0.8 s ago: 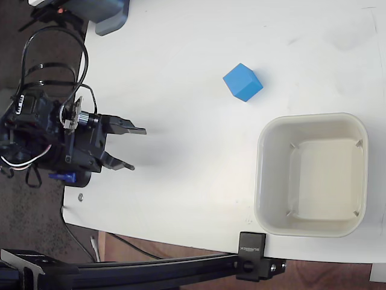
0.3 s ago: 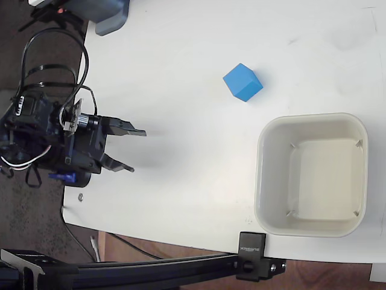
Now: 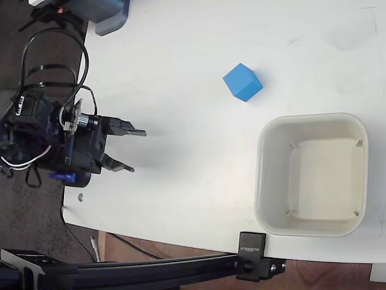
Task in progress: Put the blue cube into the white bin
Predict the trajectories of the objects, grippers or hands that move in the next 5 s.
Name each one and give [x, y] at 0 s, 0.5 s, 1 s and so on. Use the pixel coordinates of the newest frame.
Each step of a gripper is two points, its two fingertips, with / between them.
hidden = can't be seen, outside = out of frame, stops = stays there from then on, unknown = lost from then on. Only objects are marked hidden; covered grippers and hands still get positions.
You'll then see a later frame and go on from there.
black robot gripper: [145, 134]/[133, 170] [145, 134]/[133, 170] [143, 127]/[131, 164] [148, 96]/[142, 134] [168, 78]/[166, 116] [194, 67]/[198, 103] [219, 58]/[228, 92] [229, 56]/[240, 89] [237, 57]/[249, 89] [241, 61]/[252, 90] [242, 63]/[254, 87]

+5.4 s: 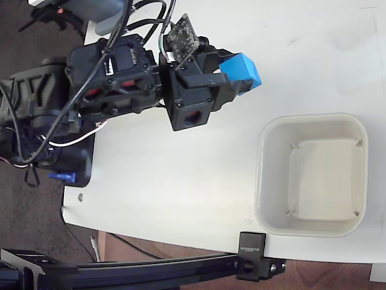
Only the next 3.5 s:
blue cube: [240, 73] [271, 132] [322, 186] [335, 201] stops
black robot gripper: [242, 57]/[252, 85] [278, 110]/[280, 153] [309, 161]/[299, 214] [229, 127]/[215, 177] [187, 119]/[175, 163] [162, 122]/[151, 161] [146, 127]/[137, 162] [146, 133]/[135, 170]

